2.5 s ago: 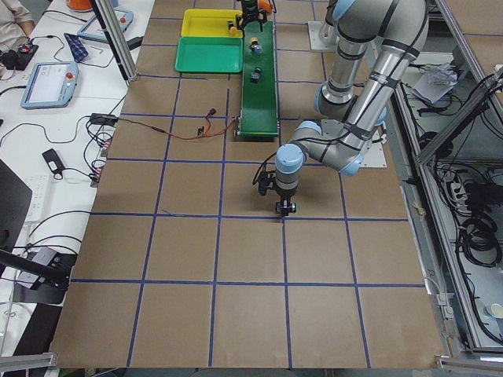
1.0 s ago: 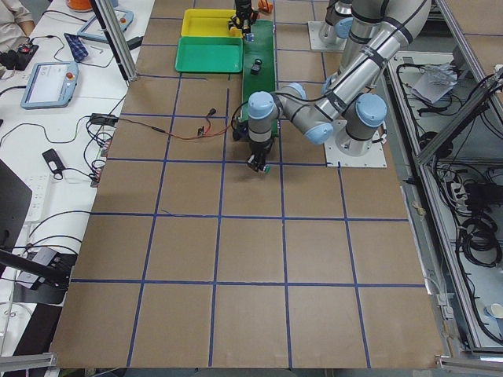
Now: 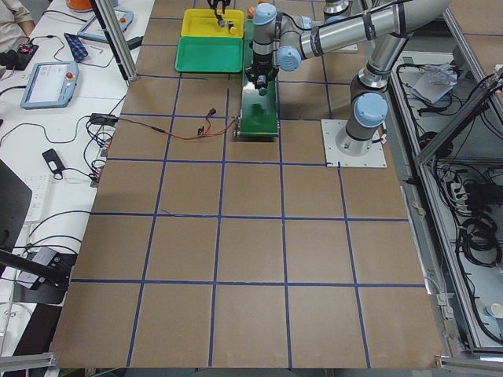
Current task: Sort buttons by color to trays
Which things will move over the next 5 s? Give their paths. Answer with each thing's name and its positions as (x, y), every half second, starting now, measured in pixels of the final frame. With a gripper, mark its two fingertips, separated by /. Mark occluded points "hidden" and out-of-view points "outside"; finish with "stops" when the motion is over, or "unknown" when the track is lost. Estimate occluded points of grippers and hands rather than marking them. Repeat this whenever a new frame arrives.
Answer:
green push button: hidden hidden hidden hidden (256, 53) (256, 51) (256, 49) (256, 47) (256, 44) (254, 42) (232, 39)
green push button: (262, 86) (261, 86) (261, 87) (260, 86) (260, 83) (260, 81) (260, 79) (260, 77) (260, 74) (260, 72) (260, 69)
robot's left gripper: (257, 89)/(266, 88) (257, 87)/(267, 86) (255, 88)/(274, 87) (253, 77)/(273, 75) (243, 62)/(261, 54) (242, 60)/(253, 48) (246, 60)/(250, 46) stops
robot's right gripper: (217, 17)/(223, 16) (217, 12)/(232, 9) (240, 4)/(256, 1) (250, 11)/(266, 8) (244, 18)/(261, 17) (245, 30)/(261, 29) (246, 39)/(262, 37) (247, 42)/(263, 39) (248, 47)/(263, 43) (250, 46)/(258, 44) (231, 38)/(238, 37)

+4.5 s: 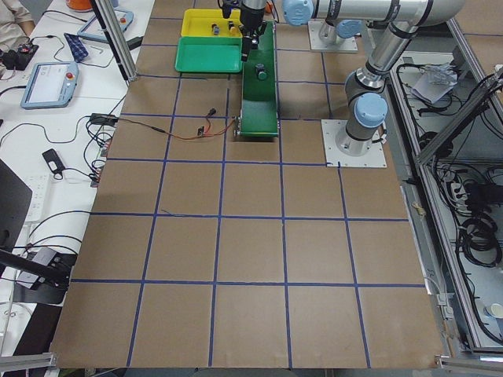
green push button: (255, 42) (233, 39) (216, 39) (214, 50) stops
green push button: (260, 72) (260, 70) (260, 67) (260, 65) (260, 62) (260, 59) (260, 57) (260, 54) (258, 52) (257, 50) (245, 42)
robot's right gripper: (251, 46)/(258, 45) (232, 38)/(239, 37) (212, 41)/(221, 40) (214, 27)/(231, 24) (233, 20)/(250, 17) (245, 32)/(262, 29) (247, 42)/(264, 38) (249, 47)/(266, 43) (250, 49)/(266, 46) (252, 51)/(263, 49) (242, 43)/(249, 42)

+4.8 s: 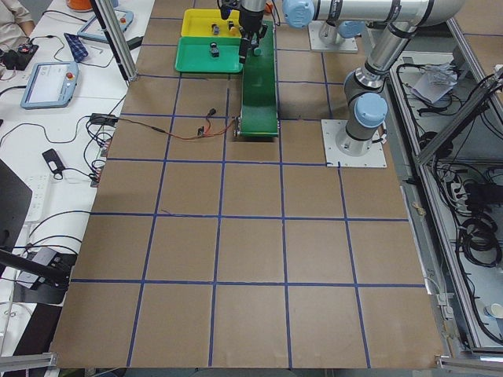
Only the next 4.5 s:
green push button: (256, 49) (232, 34) (227, 41) (226, 52) stops
robot's right gripper: (250, 49)/(258, 48) (229, 39)/(236, 38) (217, 46)/(225, 45) (214, 37)/(229, 34) (233, 9)/(247, 3) outside outside stops

